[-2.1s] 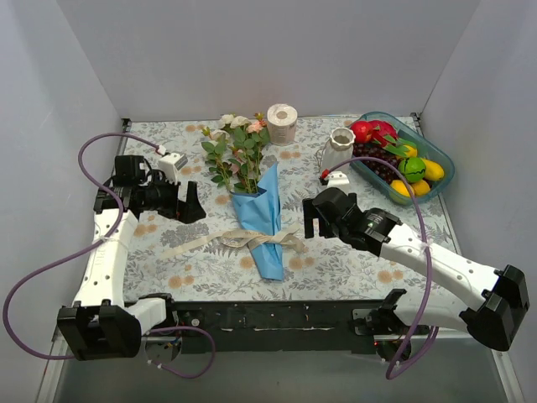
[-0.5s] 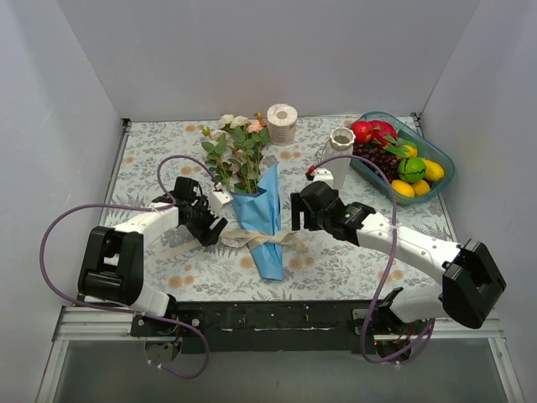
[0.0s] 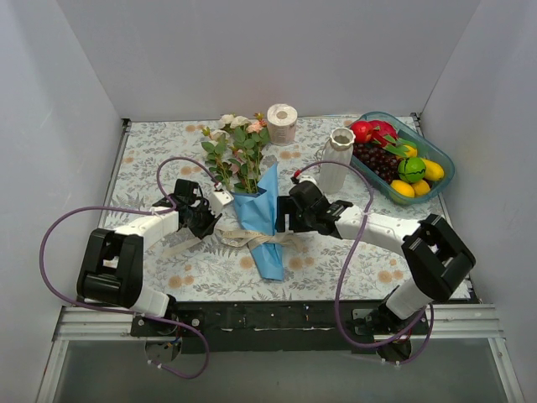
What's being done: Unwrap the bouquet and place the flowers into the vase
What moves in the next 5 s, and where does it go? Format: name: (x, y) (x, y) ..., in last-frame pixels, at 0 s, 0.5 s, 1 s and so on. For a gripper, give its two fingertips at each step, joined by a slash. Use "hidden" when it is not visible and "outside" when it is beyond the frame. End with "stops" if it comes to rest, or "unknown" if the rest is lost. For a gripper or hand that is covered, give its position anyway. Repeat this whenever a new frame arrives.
robot's left gripper: (211, 231)/(211, 232) (210, 234)/(210, 235) (209, 236)/(210, 236) (204, 231)/(217, 246) (212, 236)/(213, 236) (209, 239)/(209, 239) (207, 239)/(208, 240) (201, 233)/(201, 233) (165, 204)/(166, 204) (111, 204)/(112, 204) (74, 186)/(107, 185)
robot's right gripper: (276, 226)/(298, 225) (277, 235)/(285, 235) (280, 224)/(285, 224) (283, 225)/(289, 224) (282, 230)/(297, 230) (285, 235)/(285, 235) (286, 222)/(286, 222) (310, 202)/(310, 202) (351, 204)/(351, 204) (394, 209)/(398, 210) (372, 190)/(402, 198)

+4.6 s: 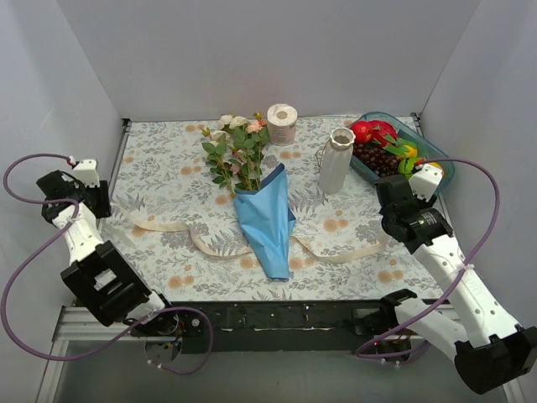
cream ribbon: (248, 248) (248, 248) (248, 248) (248, 248) (248, 248) (256, 244) (267, 239) (268, 235) stops
blue wrapping paper: (266, 220) (266, 220) (265, 220) (263, 220) (260, 219) (240, 219) (215, 219) (229, 211) (243, 205) (247, 206) (249, 208)
white rose stem: (248, 182) (248, 182) (248, 182) (248, 182) (247, 182) (237, 183) (225, 183) (231, 182) (237, 181) stops
peach rose stem: (260, 184) (260, 184) (260, 184) (259, 184) (259, 184) (249, 185) (238, 187) (245, 182) (251, 179) stops
pink rose stem: (251, 204) (251, 204) (251, 204) (250, 204) (249, 204) (238, 204) (223, 204) (232, 202) (239, 200) stops
pale rose stem with bud: (233, 191) (233, 191) (233, 191) (232, 191) (232, 191) (224, 191) (213, 192) (221, 191) (227, 190) stops
robot's left gripper: (96, 207)/(109, 207) (84, 171)/(115, 173) (156, 179)/(179, 186) (154, 187)/(178, 194) (152, 189)/(177, 196) (153, 185)/(178, 191) (148, 170)/(173, 172) (148, 173)/(173, 175) (140, 176)/(166, 176) (137, 184)/(161, 183) (120, 196)/(141, 191)
robot's right gripper: (395, 206)/(414, 214) (347, 184)/(376, 187) (286, 215)/(308, 211) (273, 223)/(290, 220) (276, 219)/(276, 219) (246, 196)/(246, 196) (230, 215)/(230, 215) (264, 217)/(283, 201) (245, 239)/(260, 216) (220, 242)/(228, 219) (199, 210)/(213, 193)

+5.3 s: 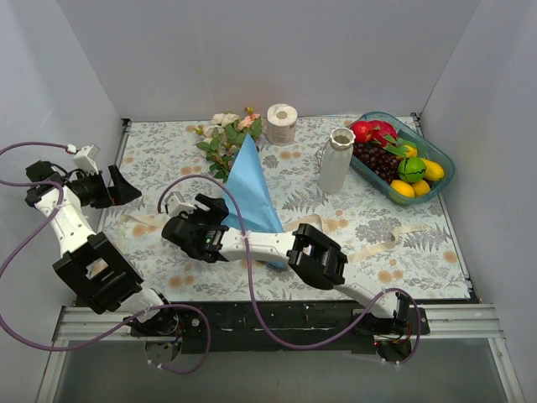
blue wrapping paper: (251, 207) (257, 206) (241, 207) (209, 221) (211, 220) (222, 221) (222, 221) (223, 220) (230, 217) (236, 215) (249, 224)
pale rose stem with bud: (227, 190) (229, 190) (224, 189) (217, 188) stops
robot's left gripper: (119, 195)/(141, 192) (122, 200)/(143, 197) (121, 199)/(143, 196) (121, 198)/(143, 195) (122, 194)/(143, 192) (144, 175)/(160, 172) (118, 189)/(134, 181) (113, 193)/(130, 185) stops
robot's right gripper: (209, 213)/(222, 199) (229, 210)/(236, 204) (221, 195)/(221, 195) (229, 171)/(230, 170) (294, 201)/(306, 196) (245, 211)/(268, 192) (208, 257)/(212, 234) (205, 262)/(209, 239) (222, 228)/(230, 211) (246, 218)/(251, 206) (282, 186)/(299, 174)

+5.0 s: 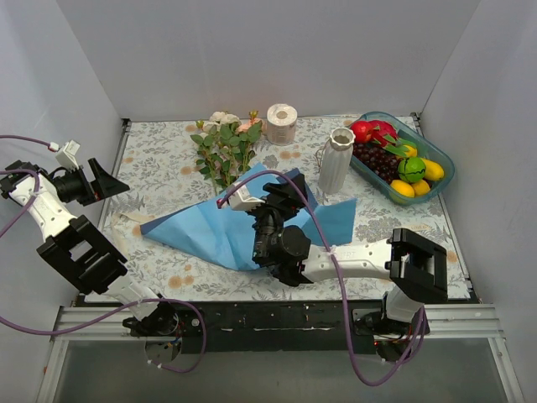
blue wrapping paper: (248, 223) (256, 230) (258, 233) stops
robot's left gripper: (112, 193)/(128, 186) (110, 191)/(127, 185) (101, 176)/(118, 170) (105, 175)/(121, 169) (106, 177)/(122, 171) (107, 179)/(123, 173) (108, 181)/(125, 176) (114, 186)/(130, 181) (115, 187)/(132, 183) stops
robot's right gripper: (282, 186)/(299, 174) (278, 129)/(307, 117) (244, 55)/(292, 47) (261, 135)/(282, 117) (274, 198)/(291, 186) (274, 210)/(292, 197) (278, 221)/(297, 210) (283, 221)/(302, 211) (287, 225)/(306, 217) (285, 220)/(298, 216) (292, 219)/(300, 217)

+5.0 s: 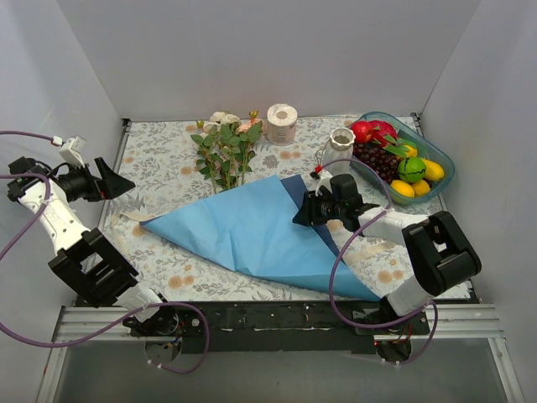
blue wrapping paper: (258, 236) (257, 234) (259, 227) (267, 229) (269, 241) (270, 254) (271, 268) stops
white rose stem: (228, 180) (228, 180) (234, 181) (236, 181) (236, 181) (236, 181) (236, 181) (236, 181) (236, 180) (238, 175) (238, 171)
robot's left gripper: (115, 185)/(134, 183) (115, 184)/(134, 182) (111, 181)/(131, 178) (103, 171)/(125, 169) (101, 166)/(123, 163) (101, 167)/(124, 165) (113, 186)/(135, 184) (118, 192)/(139, 190) (117, 192)/(138, 190) (119, 195)/(140, 193) (119, 197)/(140, 194)
robot's right gripper: (293, 219)/(300, 218) (298, 215)/(298, 215) (282, 197)/(282, 197) (293, 253)/(293, 253) (308, 294)/(309, 281) (296, 258)/(303, 241) (256, 205)/(269, 196) (243, 185)/(253, 178) (244, 185)/(253, 180) (244, 186)/(247, 184) (246, 177)/(246, 177)

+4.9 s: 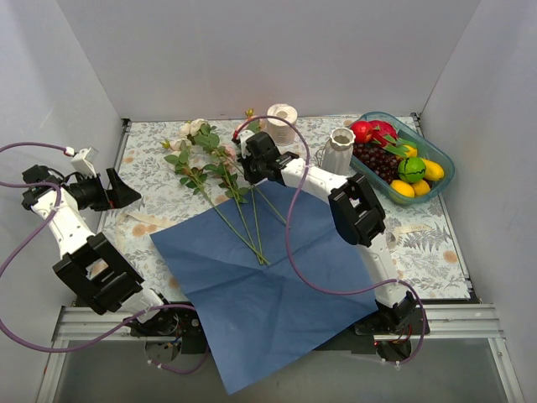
white rose stem: (236, 170) (252, 171) (266, 172) (266, 172) (266, 172) (266, 172) (264, 173) (258, 109) (292, 60) (336, 31) (355, 41)
robot's right gripper: (246, 178)/(246, 178) (246, 142)/(246, 142) (269, 170)/(269, 170) (255, 162)/(269, 153) (256, 178)/(274, 164) (261, 180)/(273, 171) (265, 176)/(265, 176) (258, 123)/(258, 123) (291, 59)/(291, 59) (337, 33)/(337, 33) (353, 42)/(353, 42)

